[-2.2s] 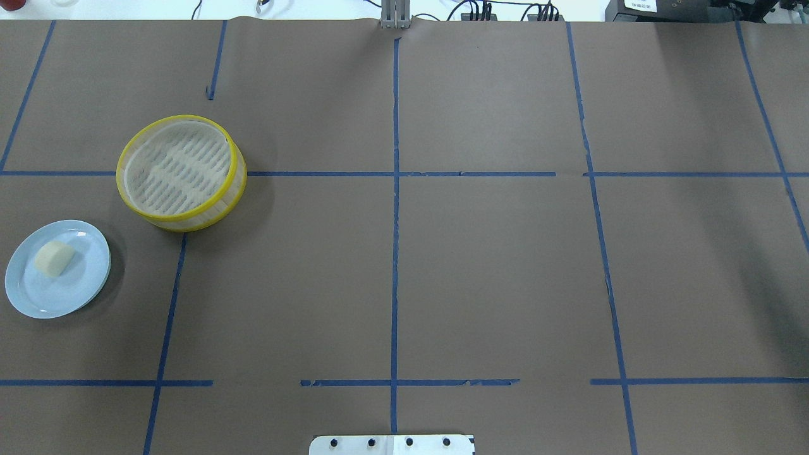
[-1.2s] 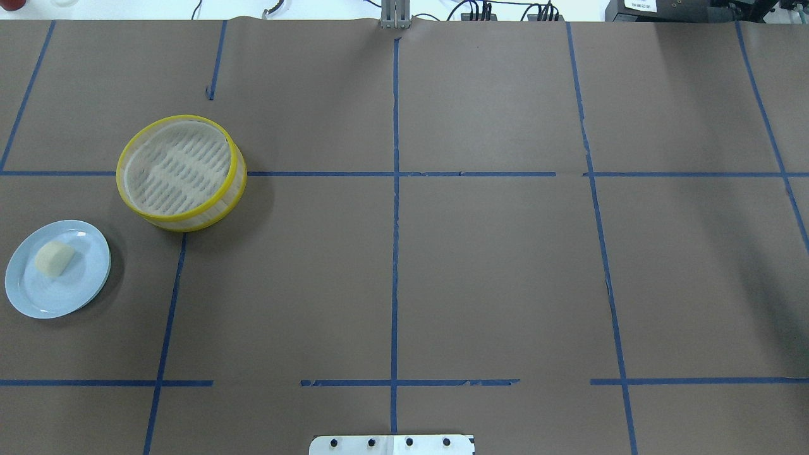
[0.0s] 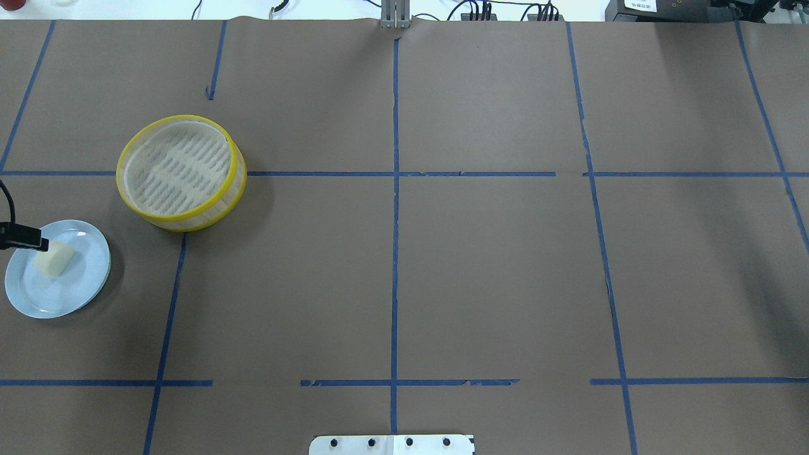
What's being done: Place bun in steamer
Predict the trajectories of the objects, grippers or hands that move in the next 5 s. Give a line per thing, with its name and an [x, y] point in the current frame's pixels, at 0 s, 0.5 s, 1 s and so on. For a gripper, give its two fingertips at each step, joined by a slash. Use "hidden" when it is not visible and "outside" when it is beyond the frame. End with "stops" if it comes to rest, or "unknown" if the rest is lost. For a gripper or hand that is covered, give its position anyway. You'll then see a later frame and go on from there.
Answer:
white bun: [53, 259] [53, 259] [53, 259] [53, 259] [53, 259] [55, 259] [58, 259] [59, 257] [54, 257] [34, 226] [55, 179]
robot's left gripper: outside/[45, 245] [14, 239]/[62, 236] [30, 248]/[77, 247] [31, 256]/[79, 256] [30, 262]/[76, 262] [37, 262]/[74, 262] [46, 263]/[70, 263] [52, 262]/[64, 262] [47, 262]/[59, 262] [18, 244]/[32, 244] [29, 167]/[44, 168]

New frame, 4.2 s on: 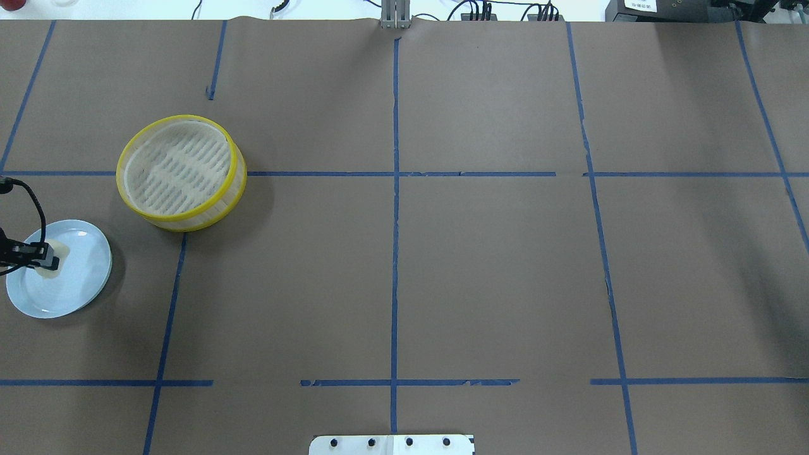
white bun: [51, 259] [24, 205] [78, 164] [135, 140] [170, 155] [175, 163] [180, 171] stops
robot's left gripper: [42, 263]/[54, 263] [8, 215]/[23, 216] [50, 146]/[66, 147] [134, 146]/[149, 147] [171, 168]/[184, 169] [174, 175]/[187, 176] [164, 173]/[194, 175] [150, 155]/[199, 158] [76, 98]/[133, 105] outside outside

